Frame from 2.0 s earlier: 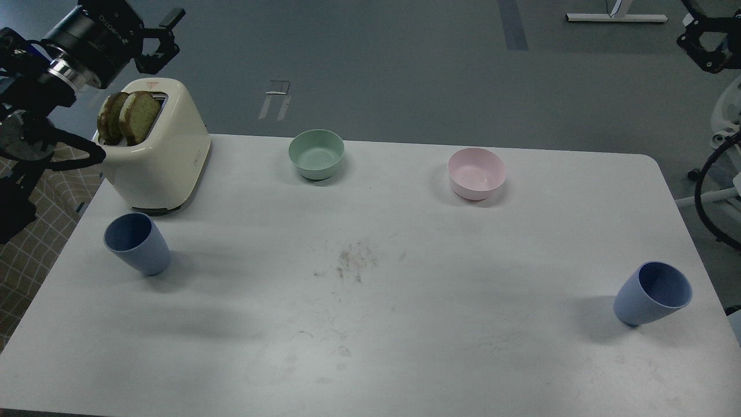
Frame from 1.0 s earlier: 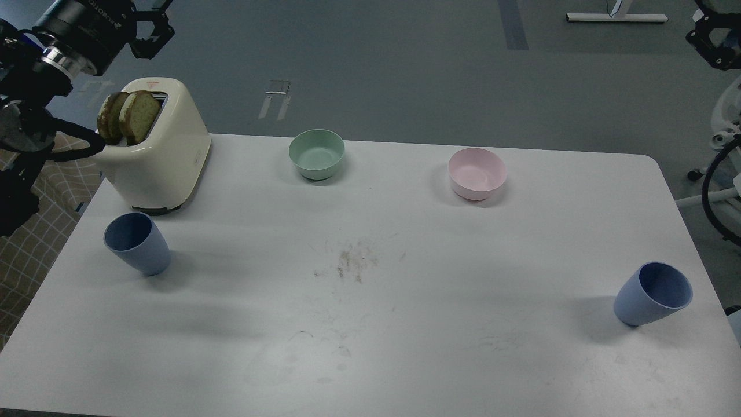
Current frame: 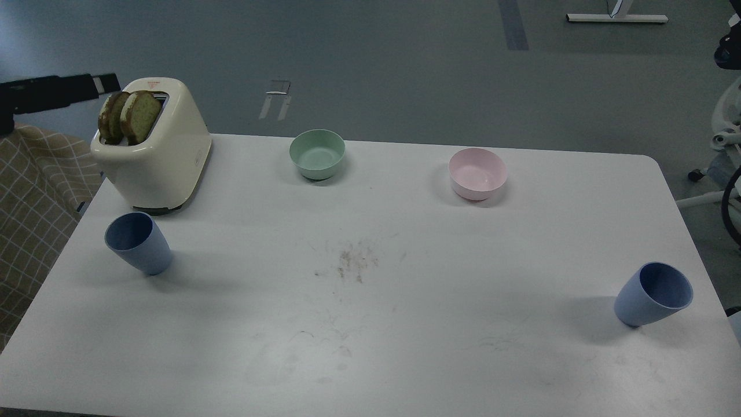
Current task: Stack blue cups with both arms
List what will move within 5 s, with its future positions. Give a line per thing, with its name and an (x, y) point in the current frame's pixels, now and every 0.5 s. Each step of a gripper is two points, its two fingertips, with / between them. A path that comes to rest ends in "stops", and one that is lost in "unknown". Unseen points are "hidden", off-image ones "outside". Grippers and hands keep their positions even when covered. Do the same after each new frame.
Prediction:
blue cup: (139, 243) (139, 243) (139, 243) (139, 243) (149, 238) (270, 161) (375, 207) (362, 229) (360, 231) (377, 229) (379, 229)
robot's left gripper: (119, 88)/(84, 93) (108, 208)/(68, 194) (139, 221)/(110, 213) (132, 233)/(118, 230) (133, 225)/(133, 225) (258, 142)/(258, 142) (376, 188)/(376, 188) (369, 213)/(369, 213) (356, 214)/(356, 214) (375, 211)/(375, 211) (383, 221)/(365, 198)

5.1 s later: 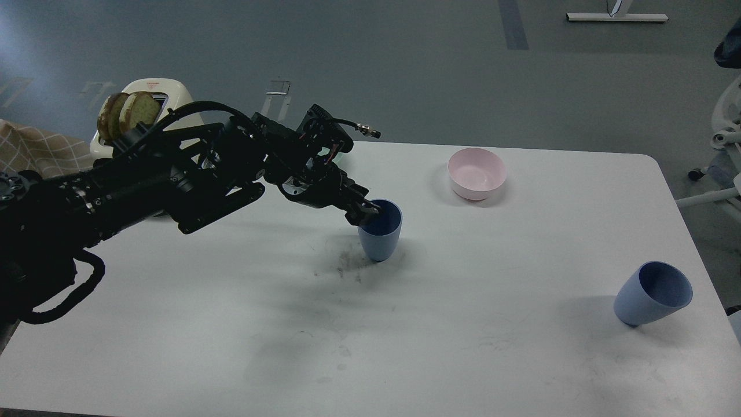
blue cup: (652, 293) (652, 293) (652, 293) (652, 293) (652, 293) (652, 293) (652, 293) (647, 289) (563, 249) (456, 208) (372, 178)
robot's left gripper: (385, 218)/(365, 194) (365, 9)/(346, 42) outside outside outside outside outside outside/(153, 1) outside/(155, 1) stops
robot's right gripper: outside outside outside (734, 94)/outside (653, 222)/(706, 223) (655, 280)/(703, 279) (669, 287)/(681, 287) (674, 281)/(674, 281) (675, 134)/(675, 134) (432, 114)/(432, 114) (393, 163)/(393, 163)

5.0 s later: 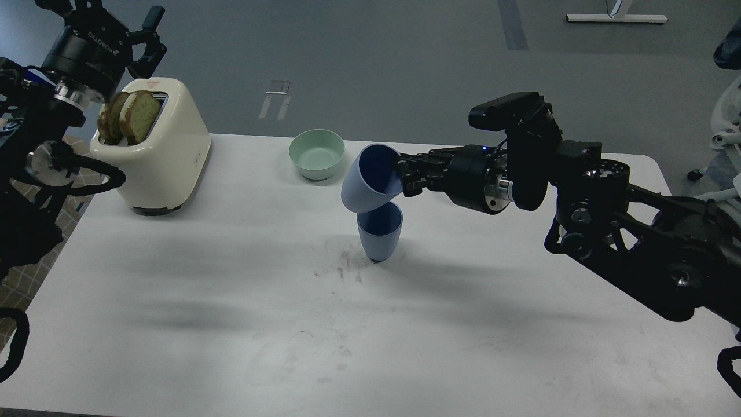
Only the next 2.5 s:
blue cup: (372, 178) (382, 192) (388, 205) (380, 215) (380, 207) (383, 209)
robot's right gripper: (393, 164)/(393, 164) (408, 179)/(408, 179) (402, 190)/(414, 186) (388, 173)/(428, 161) outside outside

